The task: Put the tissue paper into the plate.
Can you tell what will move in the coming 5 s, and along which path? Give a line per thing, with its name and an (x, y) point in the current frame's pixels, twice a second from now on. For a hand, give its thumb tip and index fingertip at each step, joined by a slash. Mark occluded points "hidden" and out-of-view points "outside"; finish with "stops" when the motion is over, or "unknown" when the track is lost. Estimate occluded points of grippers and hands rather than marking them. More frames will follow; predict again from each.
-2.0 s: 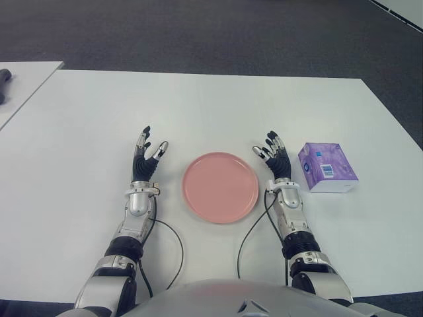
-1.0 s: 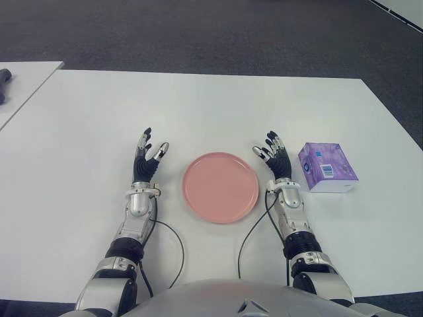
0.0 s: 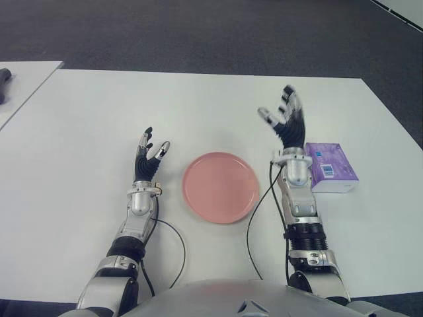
left robot hand: (169, 143)/(151, 128) (169, 143)/(151, 128) (171, 142)/(154, 128) (174, 142)/(157, 127) (174, 142)/(157, 128) (176, 143)/(159, 128) (178, 144)/(162, 129) (177, 142)/(161, 128) stops
right robot hand: (259, 110)/(286, 88) (260, 89)/(291, 56) (273, 81)/(310, 41) (286, 74)/(328, 26) (297, 90)/(339, 49) (311, 111)/(347, 80) (320, 130)/(356, 102) (315, 139)/(349, 112) (301, 149)/(328, 128) (295, 152)/(318, 133) (291, 153)/(313, 134)

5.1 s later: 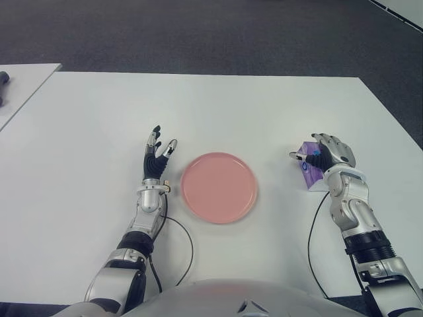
purple tissue pack: (327, 167) (327, 167) (327, 167) (326, 167) (323, 166) (321, 166) (318, 165) (315, 164) (312, 162) (309, 158) (307, 152)
right robot hand: (290, 154)/(312, 135) (292, 154)/(315, 134) (300, 158)/(326, 135) (305, 165)/(333, 139) (306, 174)/(337, 146) (302, 178)/(330, 149) (299, 178)/(326, 148) (295, 177)/(322, 147) (293, 176)/(319, 146) (290, 171)/(316, 142) (286, 165)/(313, 137)

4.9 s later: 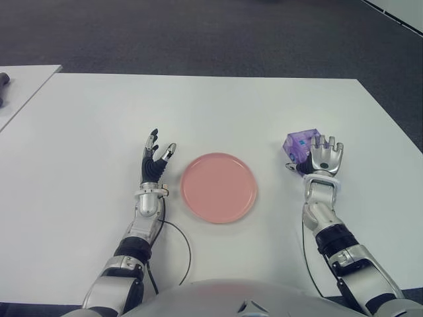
purple tissue pack: (307, 153) (307, 151) (305, 151) (300, 153) (296, 154) (294, 155) (293, 156) (291, 147) (288, 130) (285, 114) (254, 121)
right robot hand: (286, 165)/(313, 137) (286, 164)/(313, 136) (286, 164)/(311, 137) (286, 165)/(307, 138) (284, 165)/(303, 138) (281, 165)/(302, 138) (280, 166)/(301, 138) (277, 156)/(300, 128) (272, 139)/(299, 110) (267, 122)/(297, 92) (239, 133)/(262, 99)

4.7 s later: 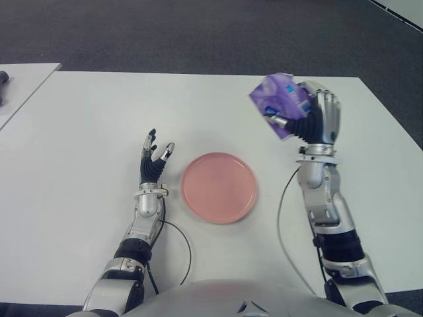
purple tissue pack: (284, 107) (234, 131) (206, 151) (195, 168) (197, 181) (199, 179) (205, 173) (211, 168) (216, 167) (222, 165) (225, 172)
right robot hand: (265, 116)/(297, 85) (221, 145)/(239, 109) (198, 168)/(206, 129) (191, 187)/(193, 147) (192, 198)/(192, 161) (193, 195)/(193, 159) (198, 188)/(199, 153) (203, 183)/(205, 147) (209, 180)/(211, 146) (214, 178)/(217, 145) (219, 185)/(220, 151)

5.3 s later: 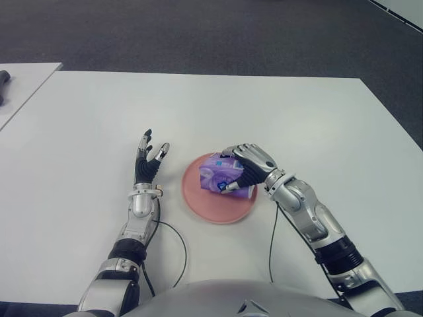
purple tissue pack: (227, 176) (227, 180) (227, 180) (239, 175) (256, 169) (309, 167) (346, 161) (352, 163) (359, 165) stops
pink plate: (219, 188) (219, 188) (219, 188) (230, 186) (241, 185) (244, 184) stops
right robot hand: (221, 190)/(221, 156) (223, 198)/(214, 155) (223, 199)/(213, 155) (234, 190)/(227, 147) (249, 176)/(245, 134) (262, 137)/(274, 93) (273, 118)/(294, 76) (271, 122)/(292, 81) (269, 125)/(290, 85) (284, 121)/(309, 79) (307, 113)/(336, 73)

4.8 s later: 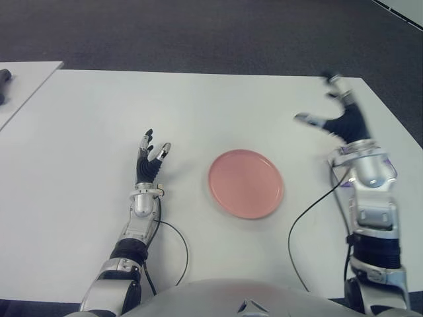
left robot hand: (169, 144)/(151, 130) (168, 143)/(151, 129) (167, 142)/(150, 128) (166, 142)/(149, 127) (164, 141)/(147, 127) (162, 141)/(145, 126) (161, 141)/(144, 126) (159, 140)/(143, 125) stops
right robot hand: (295, 117)/(323, 74) (324, 106)/(355, 71) (353, 95)/(387, 68) (358, 106)/(386, 82) (346, 131)/(364, 106) (336, 154)/(345, 127) (338, 163)/(342, 133) (341, 171)/(343, 138) (360, 177)/(361, 144) (375, 183)/(376, 150) (377, 187)/(377, 155)

